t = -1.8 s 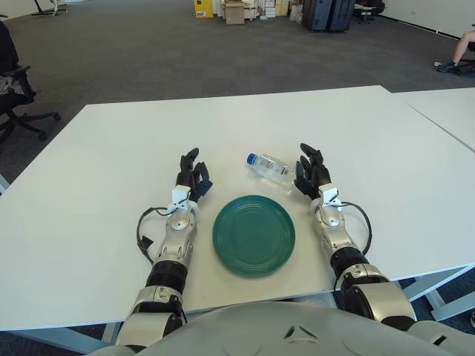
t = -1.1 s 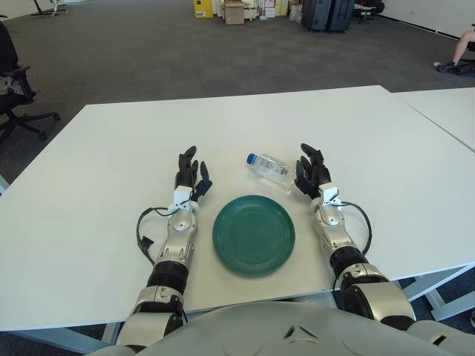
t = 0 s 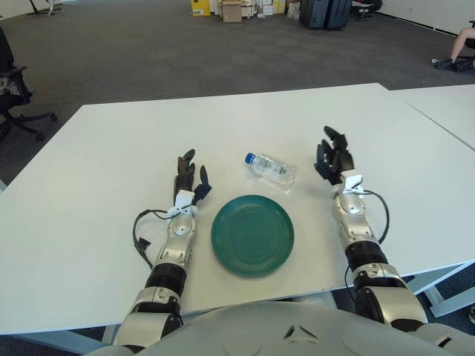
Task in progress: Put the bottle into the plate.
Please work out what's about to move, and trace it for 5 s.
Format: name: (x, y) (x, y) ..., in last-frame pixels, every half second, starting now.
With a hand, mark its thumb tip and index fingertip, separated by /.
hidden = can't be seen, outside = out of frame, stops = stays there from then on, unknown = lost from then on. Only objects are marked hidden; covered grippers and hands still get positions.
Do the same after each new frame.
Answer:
right robot hand: (319, 145)/(325, 127) (324, 133)/(332, 113) (316, 81)/(331, 42) (295, 88)/(307, 41) (268, 125)/(269, 79) (264, 144)/(259, 99) (264, 145)/(261, 101) (266, 151)/(264, 106) (267, 156)/(265, 110) (265, 160)/(260, 115) (264, 170)/(258, 125)

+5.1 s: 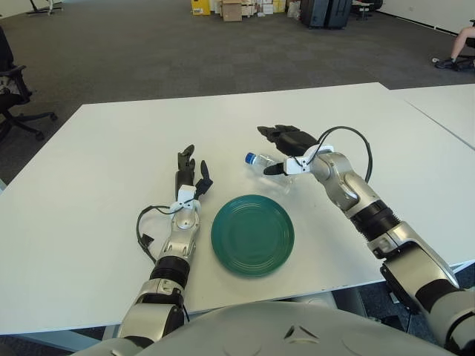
right robot hand: (263, 172)/(258, 128) (265, 175)/(260, 132) (266, 178)/(262, 136) (267, 181)/(263, 140) (266, 179)/(264, 140) (265, 178)/(262, 139) (263, 179)/(261, 139) (264, 180)/(260, 140) (266, 181)/(261, 141) (268, 182)/(262, 141) (271, 180)/(266, 139)

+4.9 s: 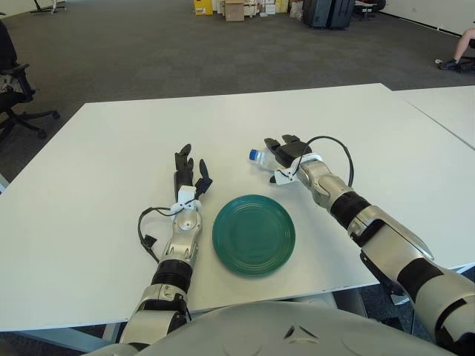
clear plastic bottle with blue cap: (275, 162) (278, 161) (278, 162) (276, 164) (274, 166) (273, 167) (274, 168) (275, 169) (280, 163) (281, 147) (278, 143)
right robot hand: (270, 180)/(265, 139) (273, 179)/(270, 137) (273, 178)/(272, 144) (273, 179)/(270, 148) (272, 179)/(269, 151) (273, 180)/(268, 154) (275, 180)/(268, 155) (276, 181)/(268, 156) (280, 177)/(273, 151) (279, 163)/(274, 135) (275, 159)/(270, 129)

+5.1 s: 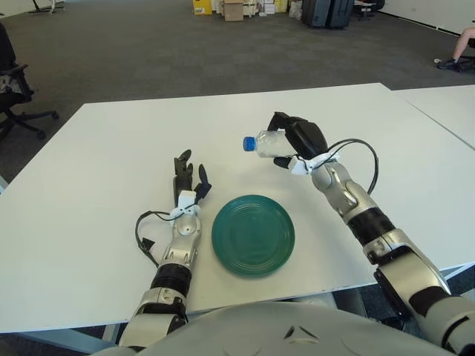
clear plastic bottle with blue cap: (277, 144) (273, 152) (272, 174) (270, 189) (268, 204) (265, 213) (261, 222) (259, 228) (256, 231) stops
right robot hand: (274, 160)/(269, 130) (272, 170)/(262, 138) (275, 191)/(258, 161) (274, 206)/(255, 176) (274, 220)/(252, 191) (273, 229)/(248, 201) (271, 236)/(245, 210) (270, 242)/(243, 217) (267, 243)/(240, 218) stops

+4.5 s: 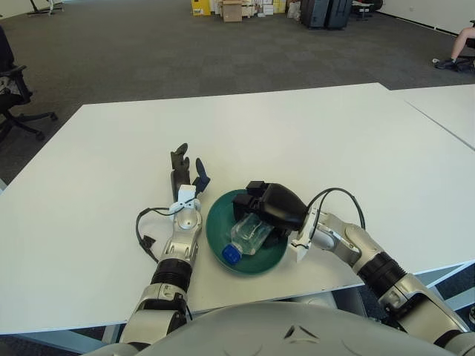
clear plastic bottle with blue cap: (253, 231) (253, 229) (253, 228) (253, 227) (262, 226) (270, 225) (278, 225) (281, 226) (282, 227) (279, 225) (275, 220)
round green plate: (246, 231) (247, 230) (247, 228) (247, 228) (254, 230) stops
right robot hand: (264, 243)/(237, 218) (264, 241)/(237, 217) (264, 240)/(237, 216) (264, 240)/(237, 215) (273, 240)/(244, 215) (283, 238)/(252, 215) (291, 237)/(259, 216) (295, 237)/(262, 217) (296, 238)/(262, 218) (294, 236)/(260, 216) (290, 230)/(256, 211)

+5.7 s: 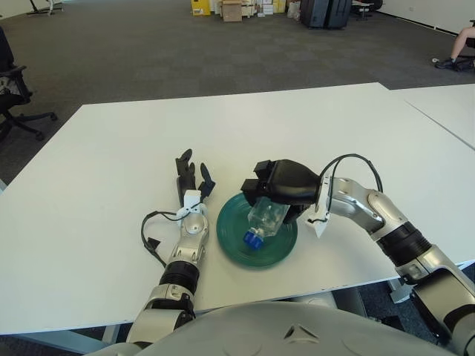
clear plastic bottle with blue cap: (269, 214) (269, 215) (266, 224) (263, 223) (260, 222) (256, 221) (254, 218) (251, 216) stops
right robot hand: (284, 222)/(250, 204) (285, 223)/(249, 206) (284, 231)/(247, 214) (280, 230)/(245, 214) (276, 230)/(242, 214) (272, 228)/(239, 212) (269, 225)/(237, 209) (266, 224)/(235, 205) (265, 223)/(234, 205) (262, 225)/(233, 204) (261, 226)/(234, 204)

